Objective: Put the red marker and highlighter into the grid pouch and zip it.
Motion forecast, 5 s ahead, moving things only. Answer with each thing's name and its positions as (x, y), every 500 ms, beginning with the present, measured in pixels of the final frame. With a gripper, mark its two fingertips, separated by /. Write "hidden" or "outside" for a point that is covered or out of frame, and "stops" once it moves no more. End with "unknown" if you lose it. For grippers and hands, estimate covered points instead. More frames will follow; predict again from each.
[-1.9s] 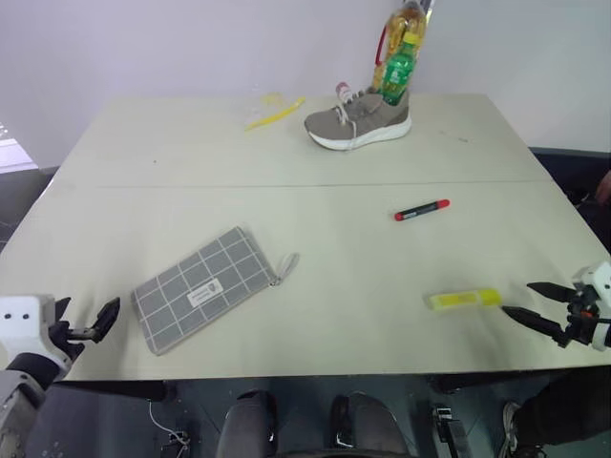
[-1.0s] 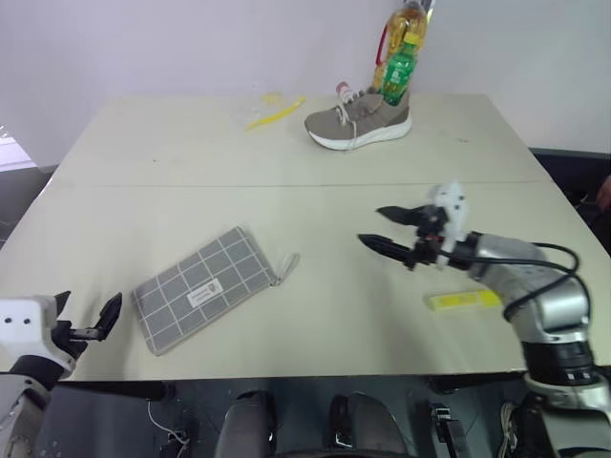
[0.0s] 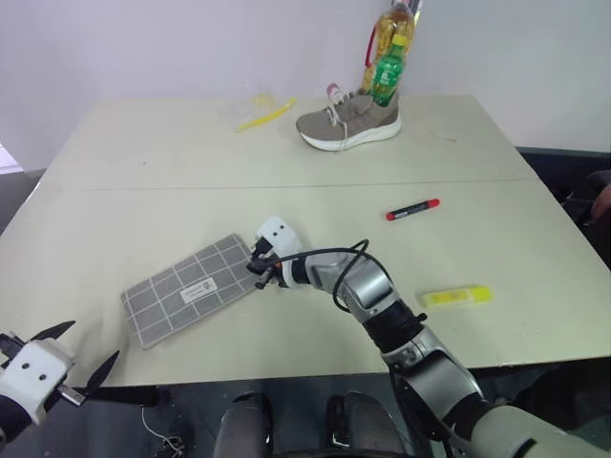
gray grid pouch: (192, 290) (192, 289) (192, 286) (213, 250) (241, 223) (256, 220) (283, 216) (302, 210) stops
red-capped black marker: (411, 209) (411, 209) (411, 209) (413, 207) (413, 207) (413, 207) (413, 207) (413, 207) hidden (413, 207) (402, 182)
left gripper: (75, 321)/(119, 350) (132, 317)/(148, 337) (176, 313)/(170, 325) (187, 269)/(188, 277) (213, 244)/(218, 250) (230, 244)/(235, 250) (261, 242)/(266, 248) (271, 232)/(274, 239) stops
right gripper: (245, 266)/(249, 262) (245, 267)/(249, 263) (244, 267)/(248, 263) (281, 218)/(291, 206) (285, 220)/(303, 197) (290, 209)/(293, 206) (281, 236)/(283, 233) (278, 248)/(281, 239) (329, 231)/(338, 201) (392, 215)/(398, 201) (397, 189)/(402, 185)

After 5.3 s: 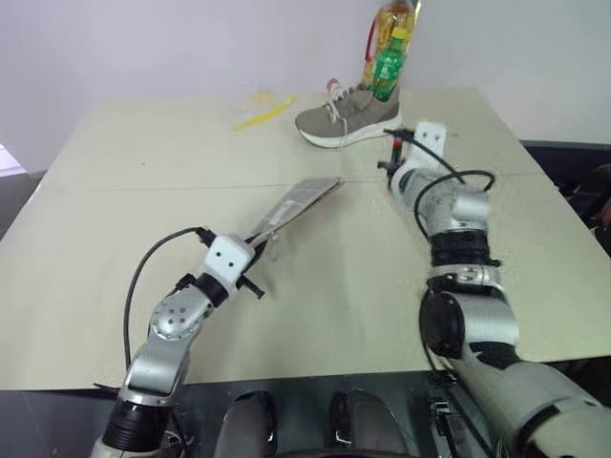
gray grid pouch: (296, 208) (283, 206) (284, 209) (285, 210) (293, 221) (301, 226) (307, 224) (314, 224) stops
red-capped black marker: (394, 163) (355, 187) (349, 189) (340, 200) (328, 219) hidden hidden hidden hidden hidden hidden
yellow highlighter: hidden (458, 296) (458, 296) (458, 296) (458, 296) (460, 296) (462, 297) (456, 291) (420, 260) (384, 229) (365, 229)
left gripper: (264, 234)/(268, 239) (250, 230)/(255, 236) (250, 231)/(255, 237) (251, 233)/(255, 238) (263, 241)/(266, 248) (271, 244)/(274, 250) (272, 239)/(275, 245) (277, 239)/(281, 245) stops
right gripper: (390, 173)/(397, 173) (360, 193)/(365, 184) (357, 195)/(360, 185) (350, 206)/(352, 195) (332, 223)/(332, 214) (350, 249)/(349, 233) (396, 277)/(396, 246) (440, 302)/(439, 259) (409, 270)/(410, 240) (379, 239)/(381, 220) (362, 238)/(362, 220)

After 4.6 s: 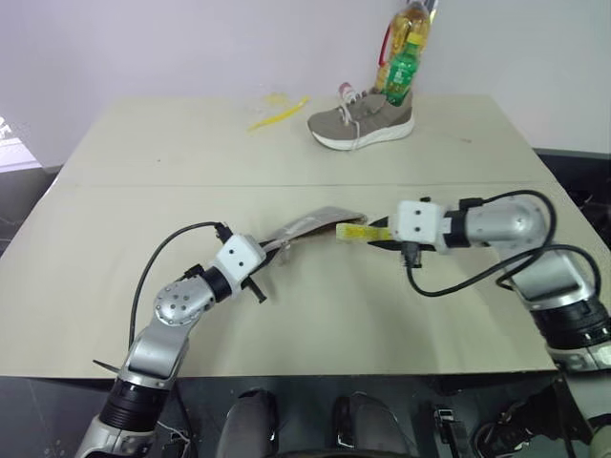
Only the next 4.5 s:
gray grid pouch: (315, 225) (315, 225) (315, 225) (314, 226) (313, 227) (315, 226) (321, 228) (316, 211) (312, 195) (310, 186)
yellow highlighter: (372, 233) (364, 228) (366, 223) (355, 226) (340, 230) (328, 230) (329, 229) hidden hidden hidden
left gripper: (277, 239)/(281, 246) (277, 242)/(281, 249) (277, 242)/(281, 249) (283, 243)/(287, 250) (287, 242)/(291, 249) (288, 240)/(292, 248) (287, 235)/(291, 242) (288, 223)/(291, 229) (289, 211)/(291, 215) (288, 205)/(290, 208)
right gripper: (367, 242)/(368, 224) (361, 237)/(361, 219) (363, 231)/(362, 215) (353, 233)/(351, 217) (337, 238)/(336, 221) (329, 239)/(327, 206) (330, 228)/(331, 182) (322, 220)/(323, 190) (314, 212)/(316, 198) (313, 202)/(315, 198)

